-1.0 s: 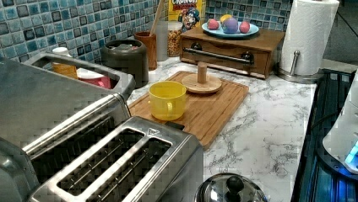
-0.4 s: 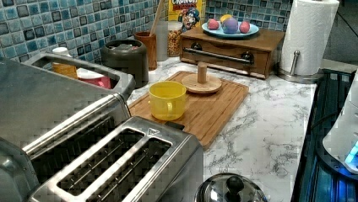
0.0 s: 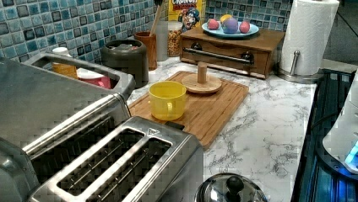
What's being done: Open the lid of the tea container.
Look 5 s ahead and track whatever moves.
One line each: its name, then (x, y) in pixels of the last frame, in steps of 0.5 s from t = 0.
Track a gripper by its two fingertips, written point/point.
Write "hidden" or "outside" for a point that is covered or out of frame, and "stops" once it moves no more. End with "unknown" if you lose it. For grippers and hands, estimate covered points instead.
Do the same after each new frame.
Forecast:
black two-finger gripper: (157, 6)/(161, 5) (172, 29)/(188, 28) (180, 44)/(207, 43) (182, 53)/(210, 52) (184, 61)/(211, 60) (187, 67)/(213, 65) (188, 74)/(214, 73) (189, 82)/(214, 80) (191, 84)/(212, 83) (191, 83)/(206, 82) (192, 82)/(204, 81)

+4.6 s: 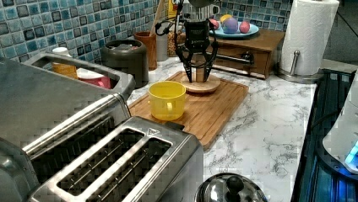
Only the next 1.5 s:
round wooden lid with peg handle: (200, 80) (199, 79) (197, 73) (194, 56)
black two-finger gripper: (191, 83)/(205, 81) (192, 82)/(204, 81) (192, 75)/(202, 74) (189, 58)/(200, 56)

